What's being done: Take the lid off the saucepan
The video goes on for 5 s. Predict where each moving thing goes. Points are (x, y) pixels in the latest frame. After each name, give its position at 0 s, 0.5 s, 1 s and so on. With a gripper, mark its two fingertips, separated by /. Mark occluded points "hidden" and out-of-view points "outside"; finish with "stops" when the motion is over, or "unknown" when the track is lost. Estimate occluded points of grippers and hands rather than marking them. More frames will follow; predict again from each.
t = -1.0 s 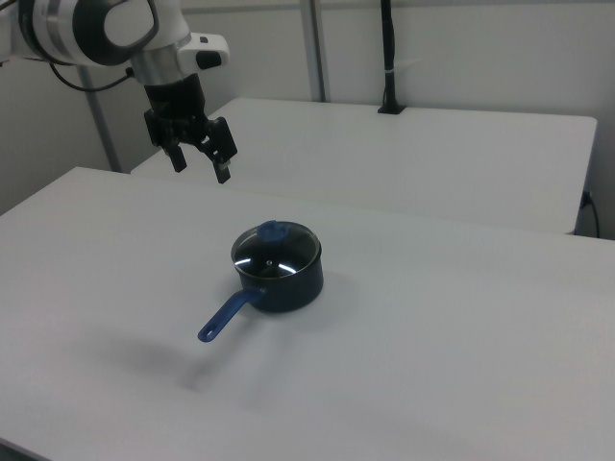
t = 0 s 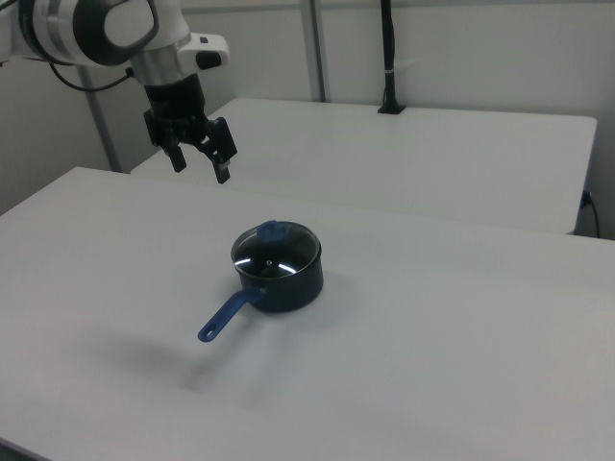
glass lid with blue knob: (275, 249) (275, 249) (275, 249) (275, 250) (274, 246) (272, 241) (270, 236) (296, 297) (327, 368) (331, 378) (333, 383)
gripper: (224, 180)/(185, 170) (236, 185)/(195, 177) (272, 198)/(238, 185) (292, 230)/(262, 218) (287, 237)/(258, 226) (284, 238)/(265, 229) (285, 229)/(266, 221) (317, 252)/(291, 250) (352, 348)/(322, 347) (354, 359)/(315, 357) (319, 240)/(279, 233)

